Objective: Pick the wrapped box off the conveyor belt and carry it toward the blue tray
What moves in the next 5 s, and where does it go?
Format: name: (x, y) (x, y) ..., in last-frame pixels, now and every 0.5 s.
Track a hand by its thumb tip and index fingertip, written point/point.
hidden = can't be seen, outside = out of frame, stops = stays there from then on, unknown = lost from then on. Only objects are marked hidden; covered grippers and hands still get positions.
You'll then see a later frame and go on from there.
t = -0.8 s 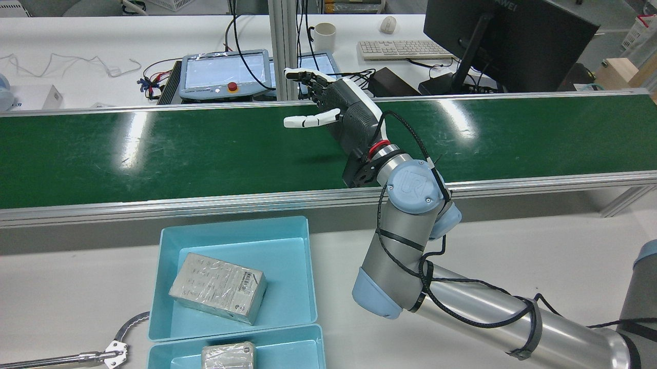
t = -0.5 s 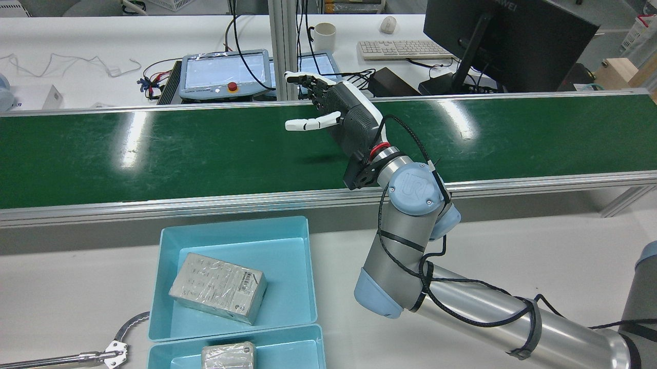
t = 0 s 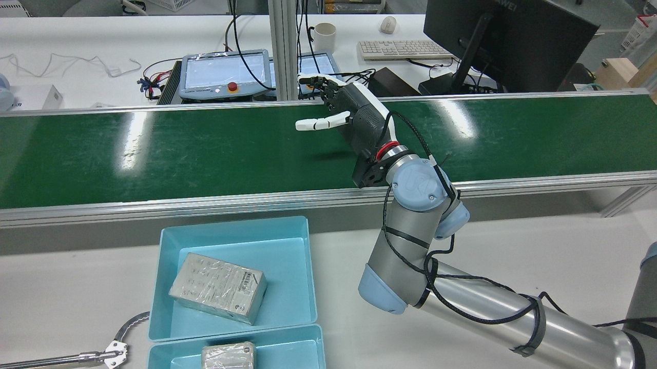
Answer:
white plastic-wrapped box: hidden hidden hidden (0, 139) (10, 134) (25, 132) (57, 130) (95, 128) (126, 126) (154, 125) (183, 125)
five-fingered robot hand: (297, 126)/(299, 77) (302, 126)/(305, 80) (302, 128)/(304, 82) (301, 128)/(303, 83) (300, 128)/(302, 82) (303, 122)/(305, 75) (318, 99)/(319, 54) (313, 103)/(313, 58) (310, 111)/(310, 65) (310, 113)/(311, 68) (308, 117)/(309, 72)

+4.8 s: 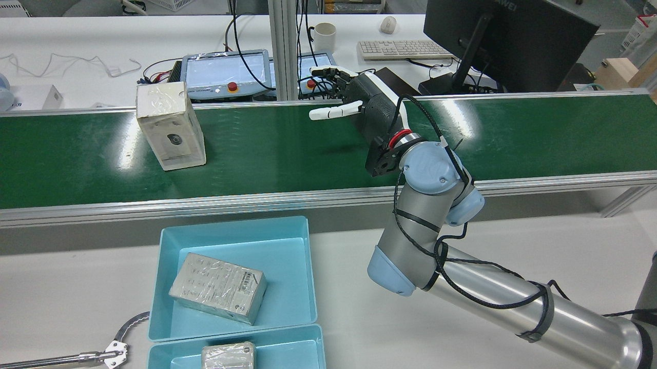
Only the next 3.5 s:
white plastic-wrapped box: (170, 125) (202, 124) (228, 123) (257, 121) (293, 120) (304, 120) (296, 120) (264, 173)
five-fingered robot hand: (310, 115)/(311, 70) (305, 121)/(307, 75) (301, 125)/(303, 80) (300, 128)/(301, 83) (297, 132)/(298, 85) (297, 136)/(298, 89) (291, 141)/(292, 90) (267, 200)/(265, 142)

